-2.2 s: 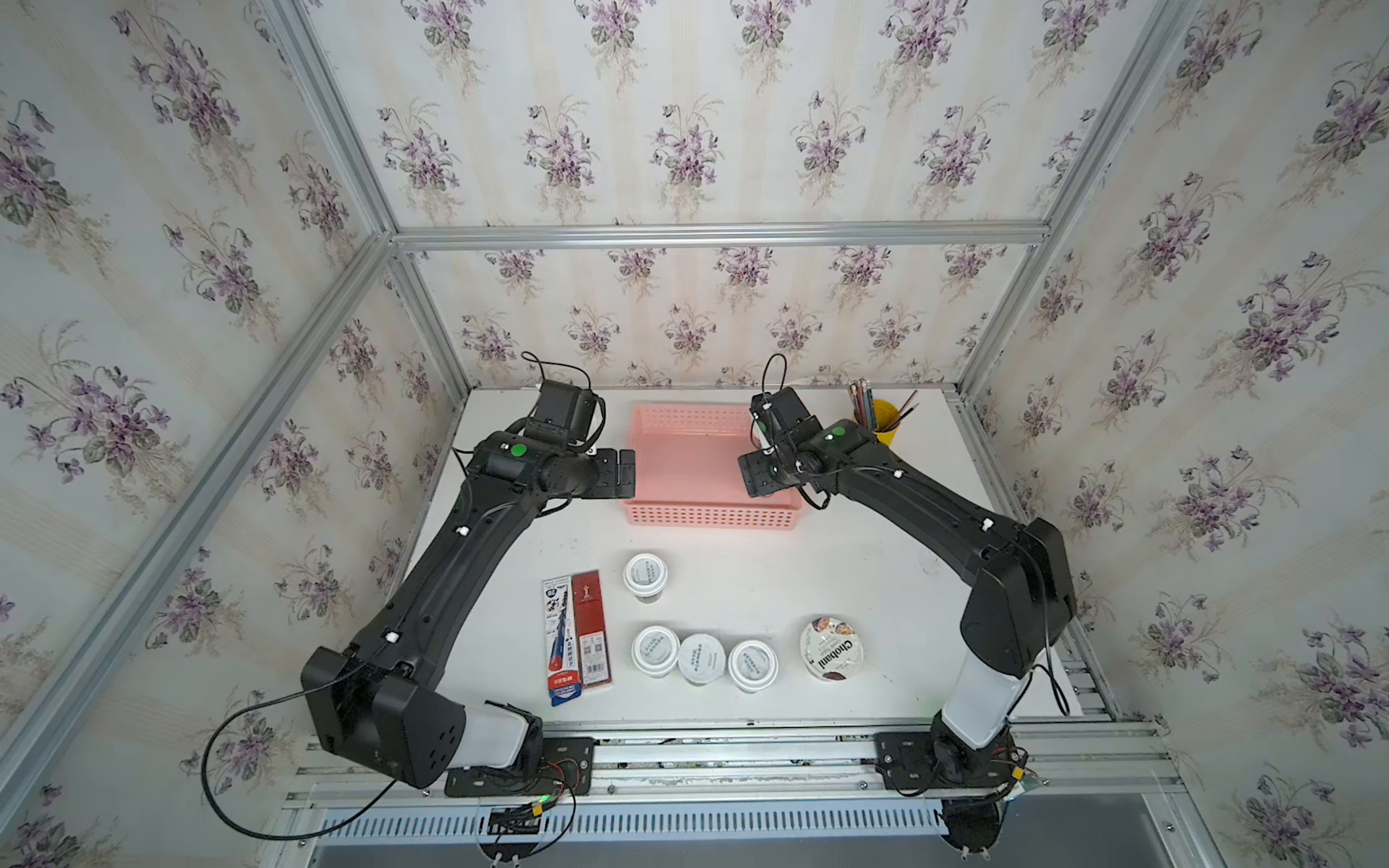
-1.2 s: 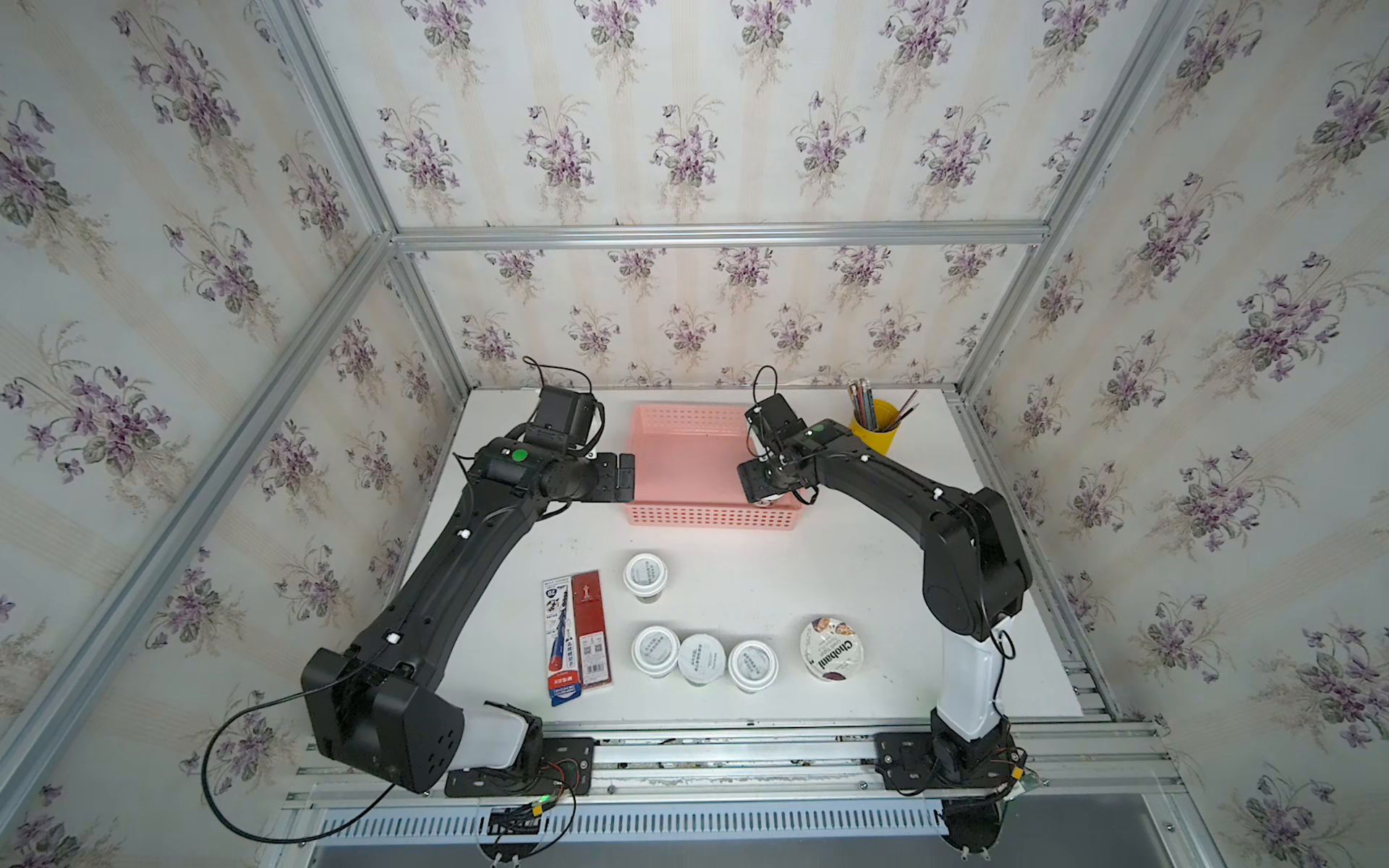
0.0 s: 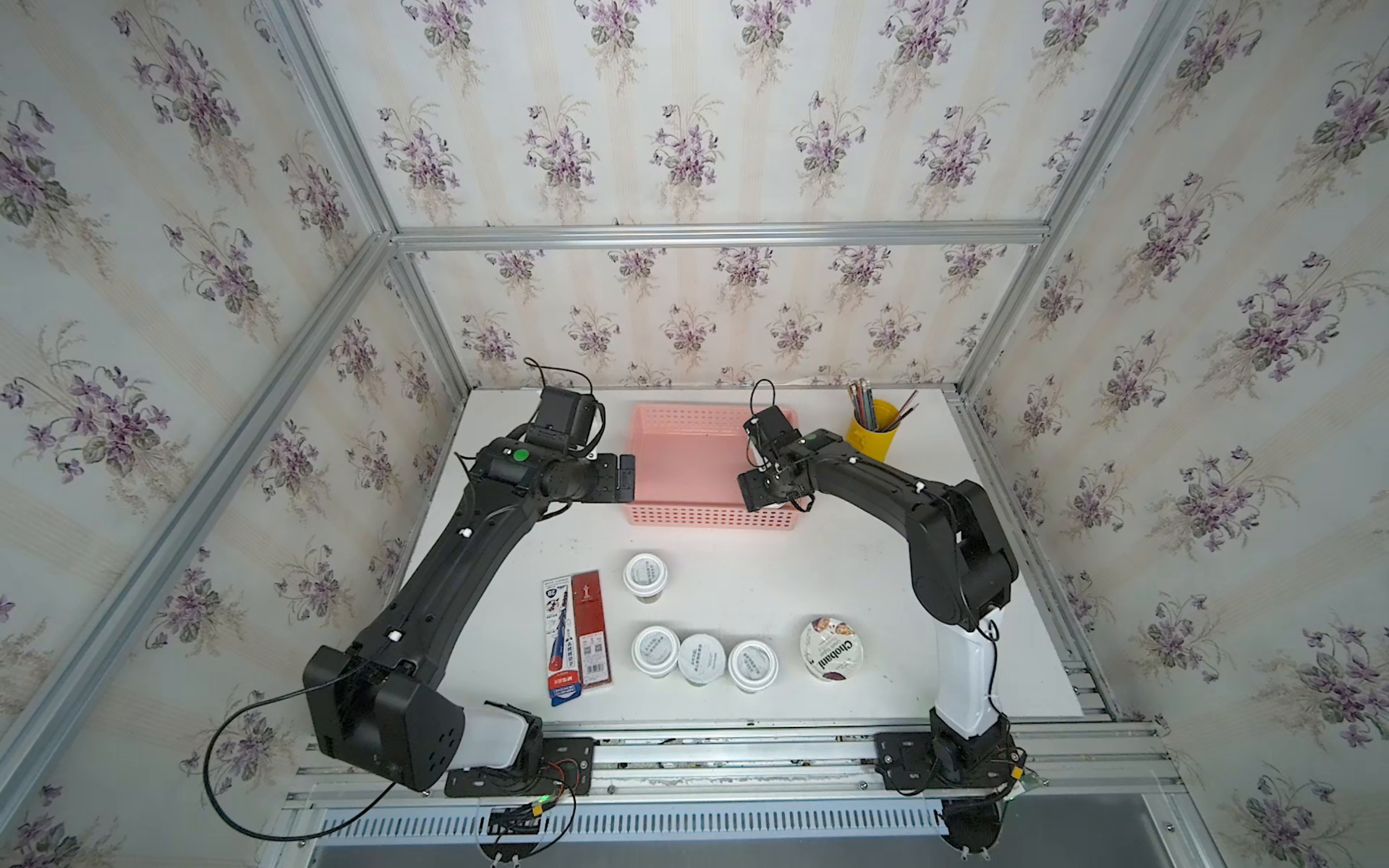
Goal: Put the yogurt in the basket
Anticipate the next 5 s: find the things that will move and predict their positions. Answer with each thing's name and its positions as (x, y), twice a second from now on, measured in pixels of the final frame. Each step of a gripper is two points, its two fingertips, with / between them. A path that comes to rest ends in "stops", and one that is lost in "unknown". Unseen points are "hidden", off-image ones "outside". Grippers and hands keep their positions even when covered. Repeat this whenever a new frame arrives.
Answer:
robot's left gripper: (574, 481)/(632, 481) (571, 480)/(630, 480) (572, 480)/(630, 480) (572, 480)/(630, 480) (572, 481)/(630, 481) (587, 506)/(647, 515) (606, 560)/(664, 573) (625, 568)/(680, 580) (618, 578)/(673, 588) stops
robot's right gripper: (749, 498)/(785, 487) (751, 493)/(791, 481) (756, 494)/(790, 483) (762, 494)/(795, 484) (761, 487)/(800, 476) (769, 493)/(809, 482) (772, 550)/(811, 538) stops

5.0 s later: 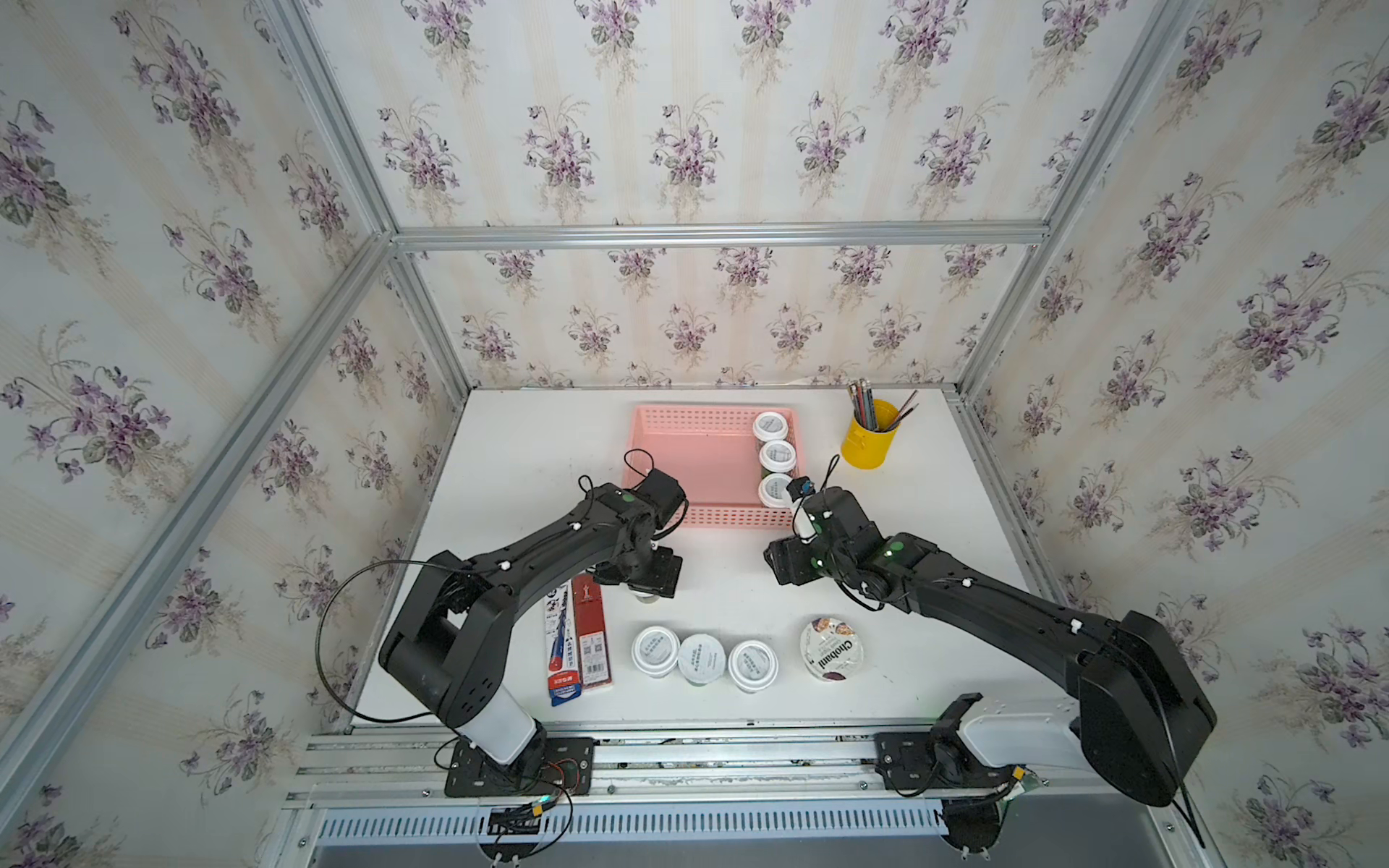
white yogurt cup: (645, 577) (645, 577) (645, 577) (645, 577) (642, 577) (638, 564) (669, 518) (700, 472) (719, 445) stops
robot's left gripper: (620, 582)/(667, 591) (624, 579)/(664, 587) (618, 585)/(665, 595) (623, 582)/(665, 591) (621, 584)/(661, 593) (617, 564)/(659, 573) (638, 507)/(679, 517) (686, 450)/(724, 461) (709, 435)/(745, 444) stops
robot's right gripper: (766, 555)/(805, 543) (766, 554)/(804, 541) (766, 556)/(804, 543) (766, 556)/(804, 543) (766, 556)/(804, 544) (770, 549)/(809, 537) (792, 548)/(833, 540) (795, 555)/(837, 550) (792, 566)/(831, 561) stops

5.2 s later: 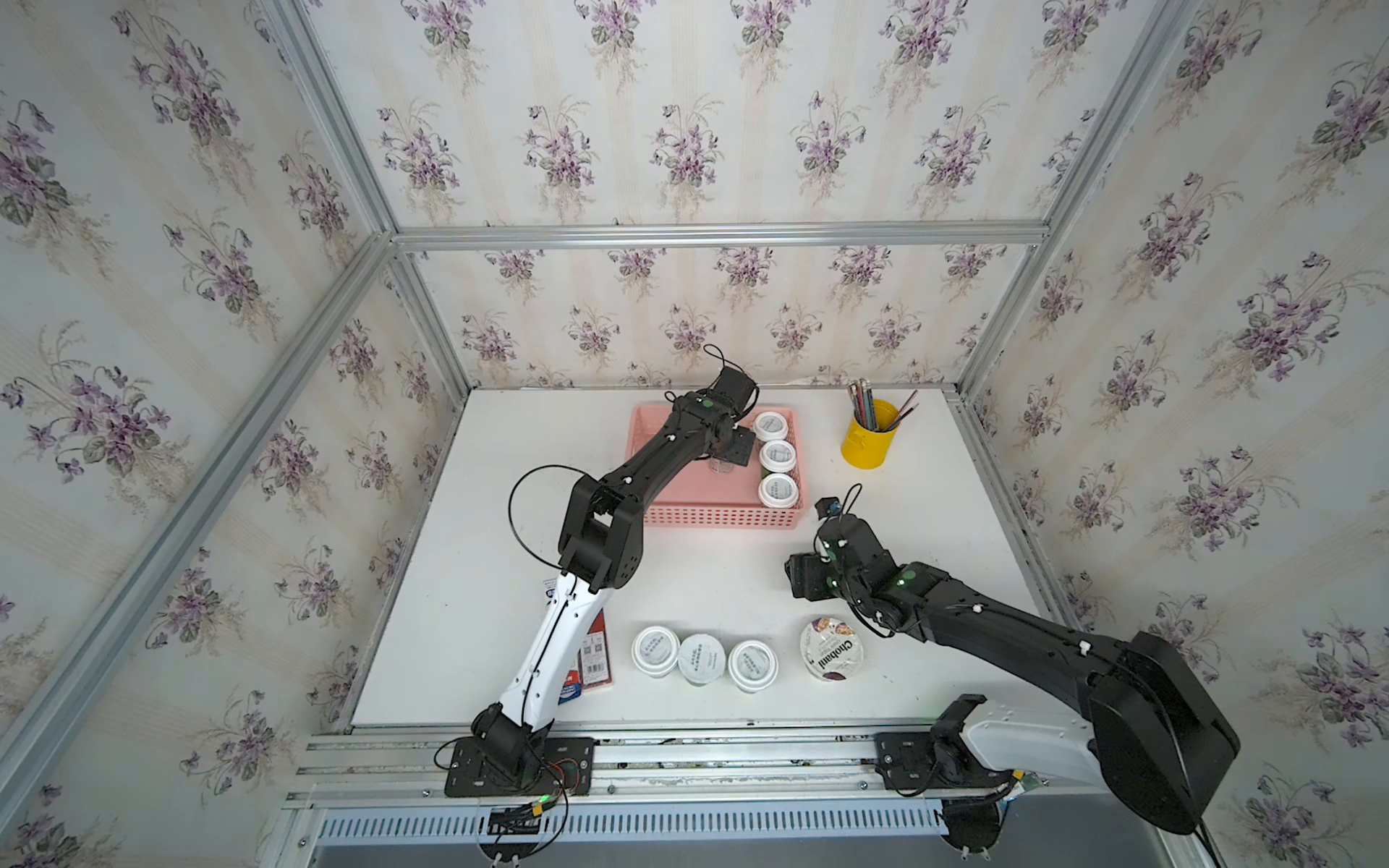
robot's left gripper: (708, 443)/(743, 452) (711, 434)/(746, 440) (712, 433)/(747, 439) (707, 438)/(749, 446) (703, 428)/(749, 433) (712, 444)/(751, 444) (718, 444)/(756, 443) (718, 449)/(756, 447) (690, 443)/(735, 443) (663, 457)/(714, 459) (627, 478)/(682, 480)
robot's right gripper: (787, 567)/(827, 561) (786, 565)/(826, 560) (785, 566)/(825, 561) (787, 563)/(826, 558) (788, 559)/(827, 554) (788, 560)/(827, 555) (789, 561)/(828, 556) (790, 563)/(830, 558) (784, 559)/(823, 552) (755, 588)/(791, 570) (740, 659)/(777, 626)

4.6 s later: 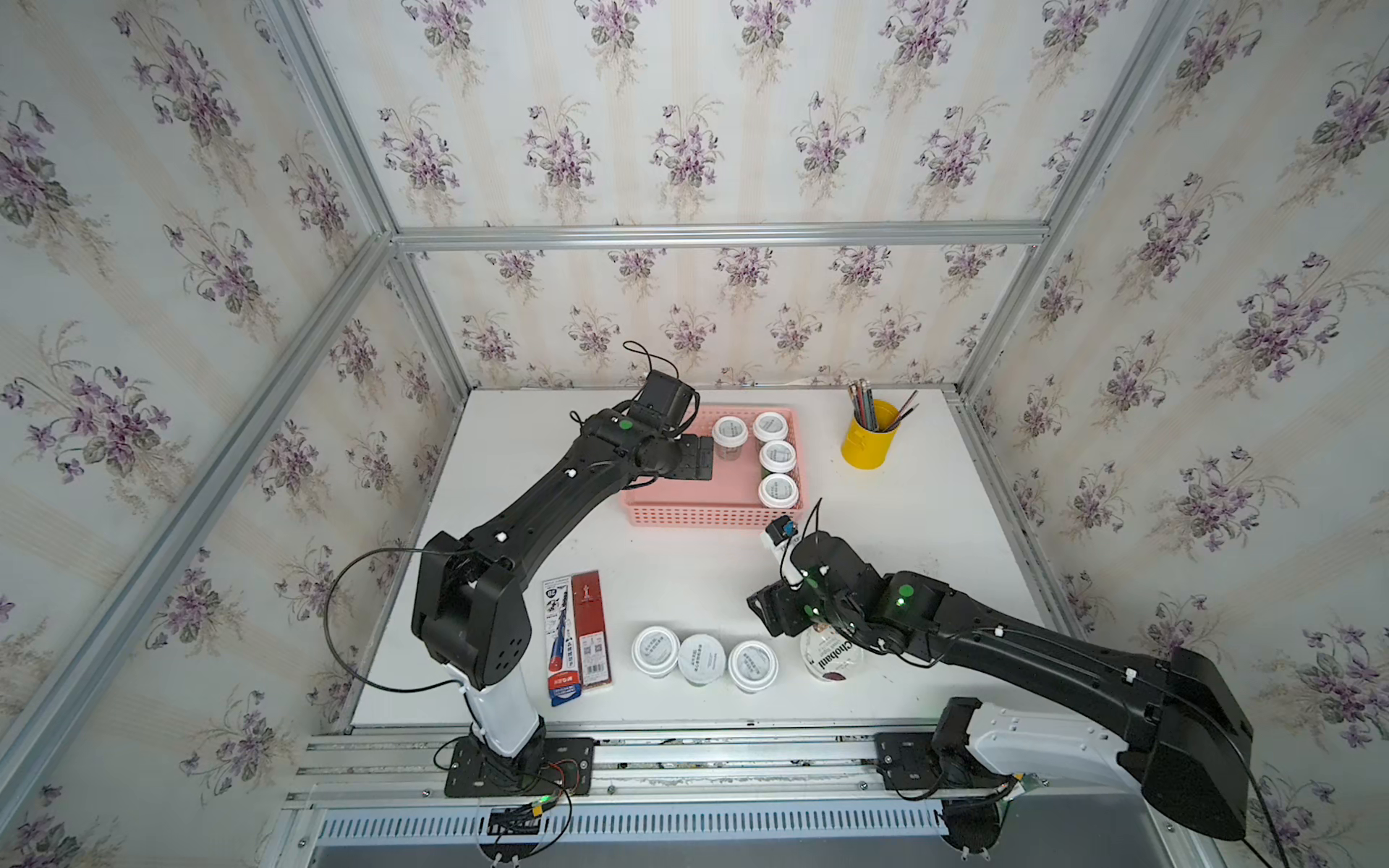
robot's left gripper: (654, 460)/(707, 462) (624, 478)/(679, 481) (616, 483)/(672, 485) (618, 484)/(674, 486) (615, 482)/(670, 484) (611, 480)/(667, 482) (608, 478)/(665, 480) (606, 477)/(663, 479) (603, 475)/(661, 478) (599, 481)/(657, 486) (592, 490)/(649, 497)
robot's right gripper: (749, 603)/(784, 582) (740, 670)/(777, 635) (735, 688)/(773, 650) (742, 682)/(774, 652) (739, 673)/(770, 646) (750, 645)/(785, 623) (747, 633)/(783, 612) stops

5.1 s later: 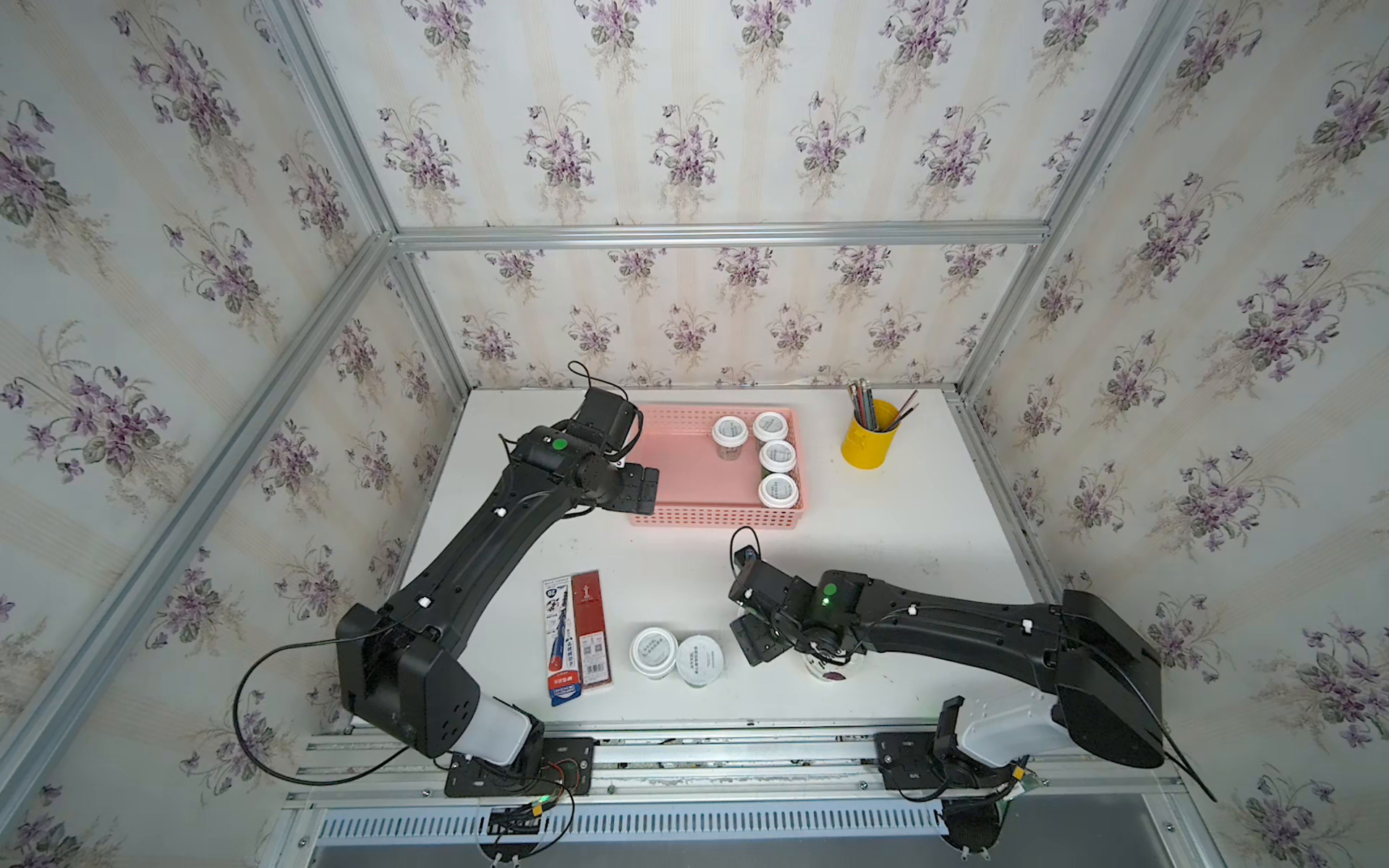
robot's left gripper: (591, 490)/(648, 496) (588, 489)/(646, 495) (565, 497)/(623, 499) (567, 508)/(624, 508) (563, 507)/(620, 505) stops
robot's right gripper: (742, 636)/(783, 611) (744, 638)/(783, 614) (746, 635)/(783, 613) (741, 629)/(777, 608) (728, 612)/(764, 592) (726, 610)/(760, 589) (707, 569)/(742, 549) (688, 489)/(724, 473) (697, 474)/(730, 461) (708, 475)/(740, 462) (713, 471)/(744, 459)

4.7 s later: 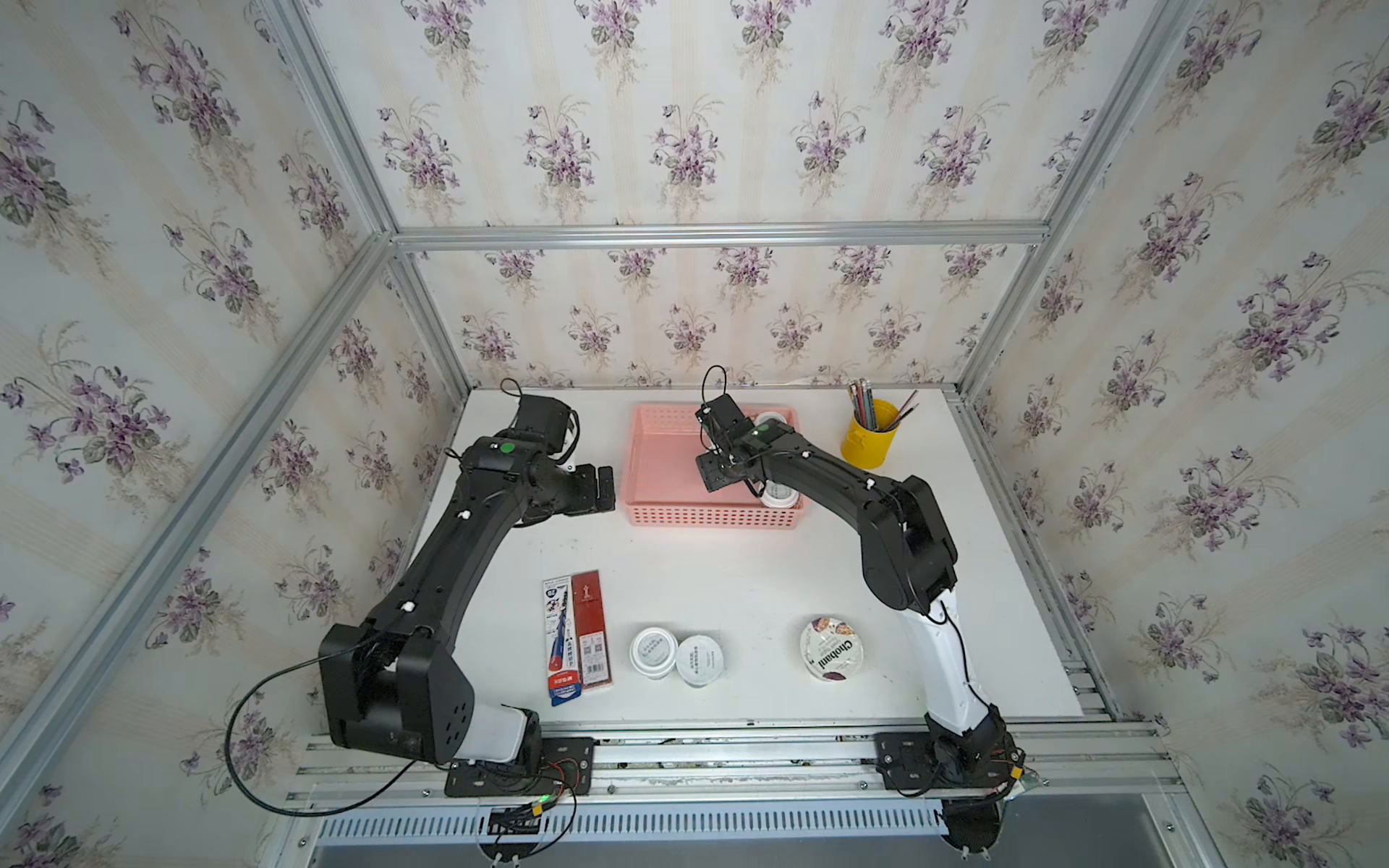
robot's right gripper: (709, 473)/(741, 461) (713, 471)/(744, 459) (716, 471)/(748, 459) (716, 473)/(750, 459) (714, 469)/(753, 453) (720, 465)/(760, 449) (704, 610)/(737, 573) (689, 687)/(719, 633) (686, 684)/(716, 633) (696, 664)/(724, 622) (696, 662)/(728, 615)

